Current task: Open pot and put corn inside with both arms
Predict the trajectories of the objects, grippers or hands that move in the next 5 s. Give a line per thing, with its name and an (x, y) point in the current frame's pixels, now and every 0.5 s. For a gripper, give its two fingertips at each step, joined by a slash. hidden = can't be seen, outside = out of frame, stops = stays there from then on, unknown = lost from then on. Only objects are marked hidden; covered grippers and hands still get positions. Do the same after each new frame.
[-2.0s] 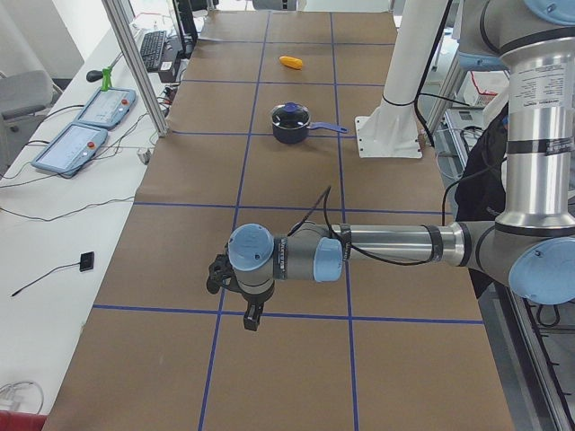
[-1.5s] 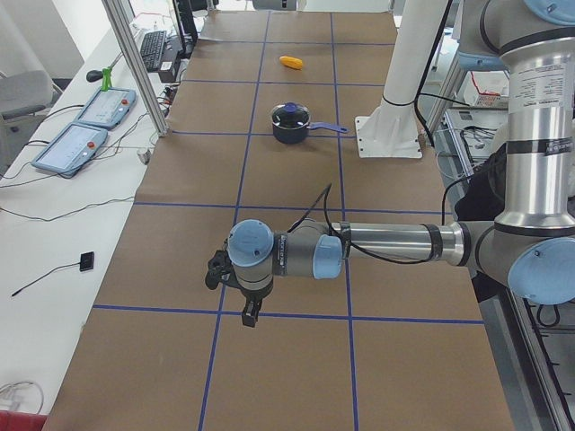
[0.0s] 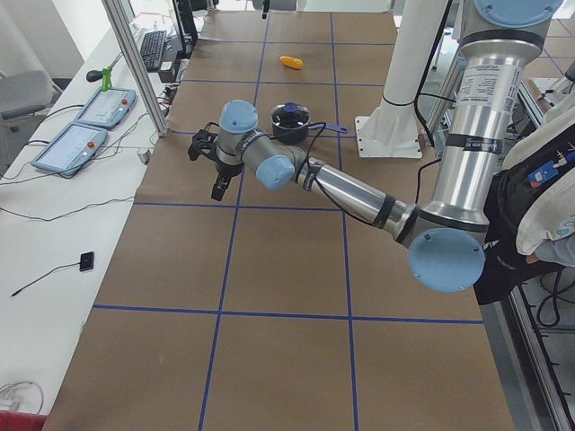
glass lid with blue knob: (290, 115) (290, 115) (290, 115) (290, 115) (290, 115) (290, 115) (290, 114) (280, 130) (271, 155) (275, 191) (278, 227)
robot's left gripper: (217, 200)/(229, 177) (238, 157)/(244, 138) (268, 124)/(269, 109) (281, 111)/(281, 99) (286, 114)/(286, 101) (290, 116)/(290, 104) (289, 114)/(290, 105) (283, 117)/(285, 108) (265, 157)/(271, 147) (261, 204)/(271, 194) (272, 237)/(283, 225)
robot's right gripper: (264, 19)/(264, 10) (266, 30)/(266, 21) (268, 36)/(268, 27) (269, 38)/(269, 29) (269, 38)/(269, 29) (269, 39)/(269, 29) (268, 39)/(269, 30) stops

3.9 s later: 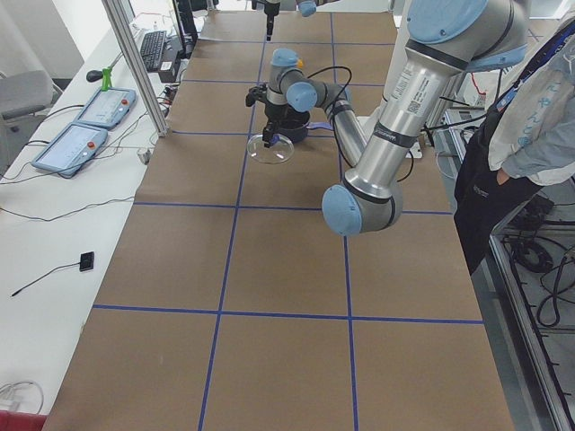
glass lid with blue knob: (270, 148) (274, 184) (278, 221) (280, 247) (280, 251) (279, 255) stops
robot's left gripper: (267, 148)/(273, 138) (260, 196)/(270, 186) (271, 232)/(282, 220) (274, 250)/(285, 237) (274, 255)/(285, 242) (268, 258)/(282, 243) (254, 255)/(269, 236) (228, 277)/(245, 253) (231, 315)/(247, 286) stops
robot's right gripper: (269, 41)/(269, 32) (270, 43)/(270, 33) (269, 43)/(269, 34) (269, 43)/(269, 34) (269, 43)/(269, 34) (269, 43)/(269, 34) (269, 43)/(269, 34) (272, 44)/(272, 34) (281, 48)/(282, 39) (286, 63)/(289, 53) (290, 70)/(293, 61)

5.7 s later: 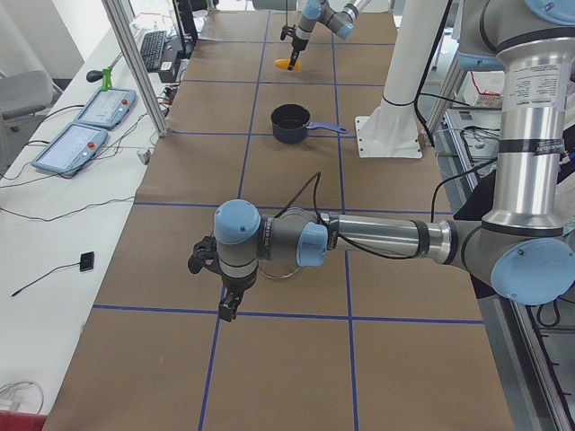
yellow corn cob: (287, 65) (281, 76) (276, 88) (281, 102) (286, 116) (289, 124) stops
robot's left gripper: (232, 316)/(248, 286) (232, 316)/(248, 286) (232, 316)/(248, 286) (232, 316)/(248, 286) (233, 316)/(248, 286) (235, 318)/(250, 288) (250, 311)/(262, 279) (254, 312)/(266, 281) stops
robot's right gripper: (290, 70)/(291, 66) (277, 80)/(278, 76) (280, 100)/(281, 96) (286, 116)/(288, 111) (280, 113)/(283, 103) (251, 75)/(253, 64) (246, 36)/(245, 25) (269, 15)/(268, 6) (287, 8)/(287, 0) stops

